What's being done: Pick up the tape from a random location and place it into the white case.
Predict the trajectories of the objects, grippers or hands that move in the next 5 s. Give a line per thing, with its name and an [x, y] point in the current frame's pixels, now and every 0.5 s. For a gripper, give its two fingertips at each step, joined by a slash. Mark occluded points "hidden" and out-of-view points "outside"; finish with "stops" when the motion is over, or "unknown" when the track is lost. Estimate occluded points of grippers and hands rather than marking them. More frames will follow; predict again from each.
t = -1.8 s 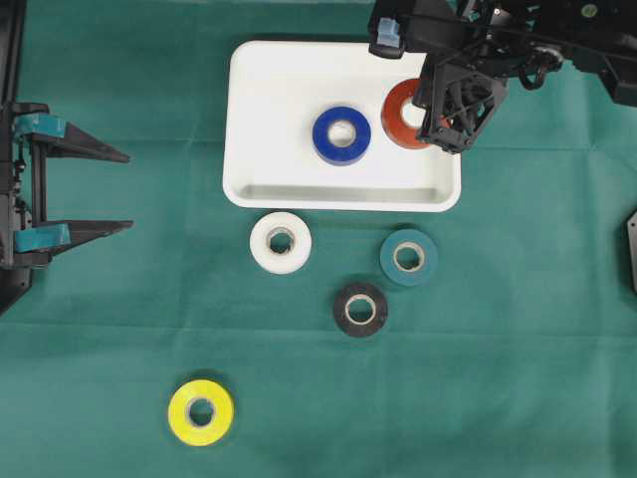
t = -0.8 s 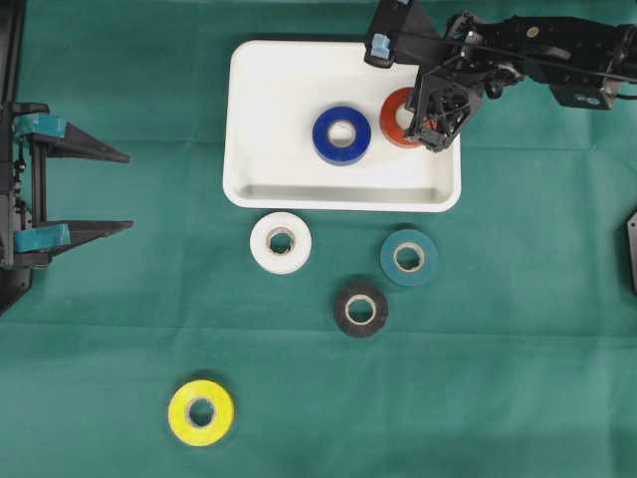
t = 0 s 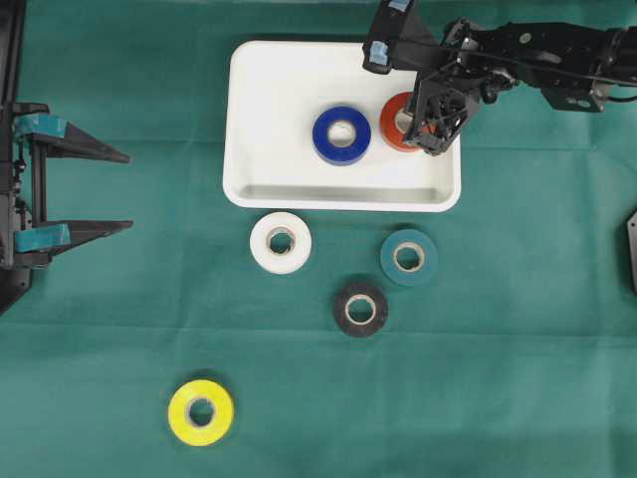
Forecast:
robot's left gripper: [127, 155]/[129, 227] [127, 155]/[129, 227] [127, 155]/[129, 227] [127, 156]/[128, 228] [126, 156]/[128, 228] [126, 156]/[127, 228] [125, 155]/[126, 227] [124, 156]/[125, 228] [126, 169]/[124, 241] [127, 206]/[115, 279] [161, 219]/[145, 294]
robot's right gripper: [402, 113]/[412, 94] [397, 120]/[423, 69] [413, 84]/[444, 27] [381, 143]/[403, 81] [364, 213]/[375, 145] [441, 210]/[450, 136] [513, 223]/[516, 150] [525, 241]/[525, 174] stops

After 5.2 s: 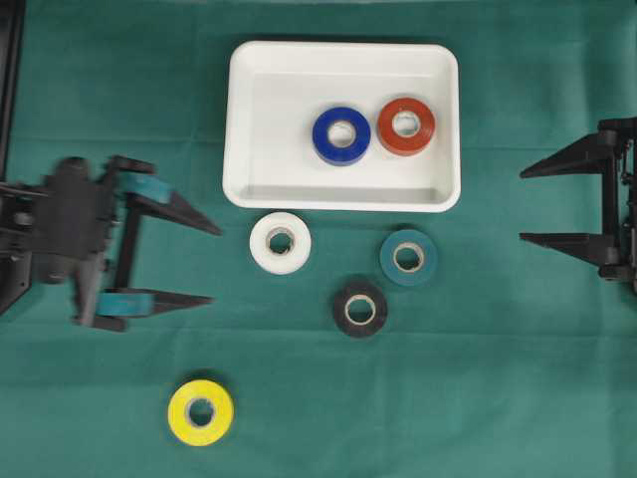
robot's left gripper: [214, 227]/[199, 302] [325, 241]/[311, 318] [347, 245]/[336, 321] [355, 244]/[344, 322] [363, 247]/[352, 325] [364, 250]/[353, 329] [365, 256]/[353, 335] [365, 279]/[354, 351] [364, 296]/[355, 362] [363, 305]/[354, 366] [364, 309]/[356, 367]

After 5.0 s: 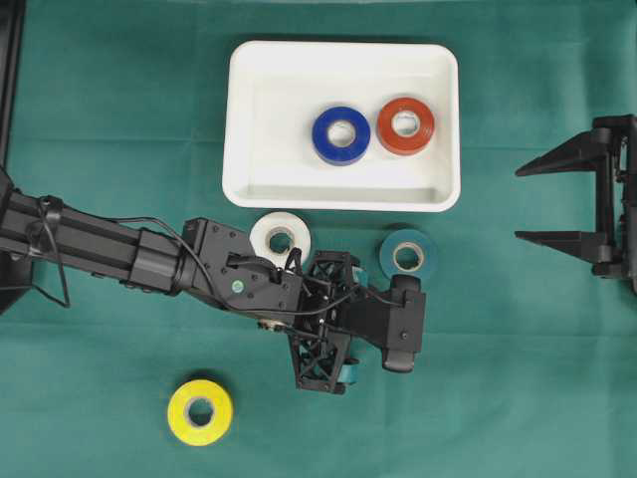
robot's left gripper: [364, 309]/[356, 367] [360, 331]/[359, 344] [360, 331]/[358, 344] [357, 327]/[355, 340] [361, 317]/[358, 331] [360, 306]/[356, 322] [357, 301]/[354, 318] [355, 301]/[352, 318] [355, 301]/[351, 318] [350, 199]/[350, 215] [320, 68]/[324, 83]

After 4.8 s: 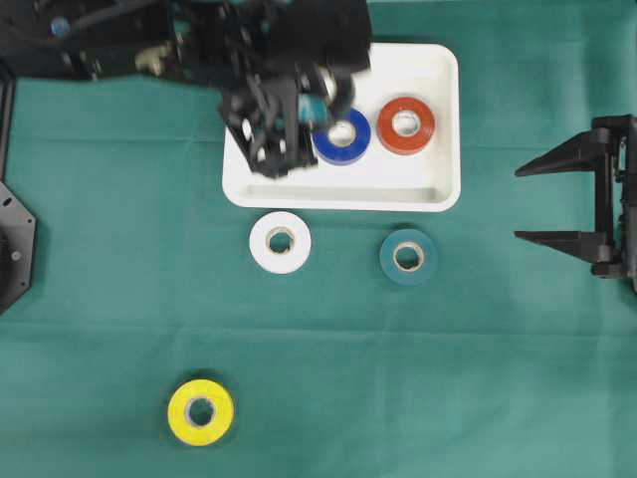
black tape roll: [320, 90] [276, 35] [245, 42] [246, 41] [247, 43] [248, 45] [251, 60] [263, 86] [272, 107] [273, 120] [275, 130]
robot's left gripper: [331, 103]/[334, 118] [292, 45]/[297, 58] [259, 54]/[264, 67] [261, 53]/[266, 66] [262, 55]/[267, 68] [263, 58]/[268, 72] [264, 64]/[268, 77] [277, 98]/[282, 109] [290, 113]/[294, 124] [287, 131]/[291, 141] [288, 141]/[292, 151]

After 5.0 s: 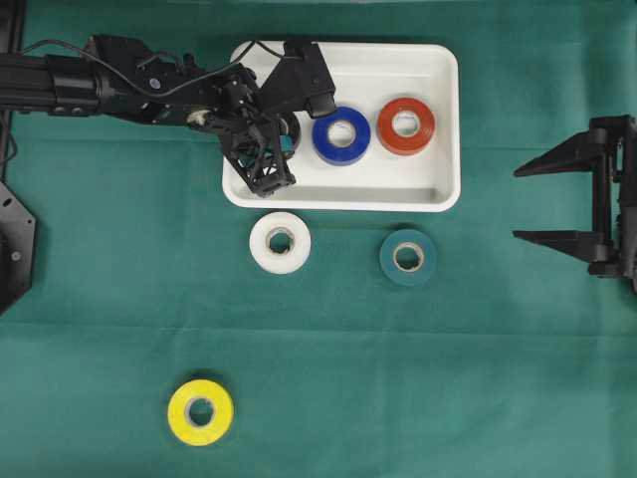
robot's left gripper: [288, 141]/[292, 151] [293, 119]/[311, 172] [288, 87]/[307, 146] [280, 67]/[299, 132] [298, 153]/[301, 224] [272, 149]/[275, 222] [196, 131]/[198, 210] [131, 123]/[132, 207] [112, 142]/[111, 222] [122, 157]/[120, 233] [123, 159]/[122, 235]
robot's right gripper: [518, 239]/[519, 173] [516, 239]/[518, 174] [516, 239]/[518, 173] [516, 237]/[518, 171] [516, 236]/[518, 170] [513, 234]/[515, 167] [515, 229]/[517, 160] [525, 220]/[525, 147] [526, 219]/[526, 145] [525, 223]/[524, 149] [523, 224]/[522, 151]

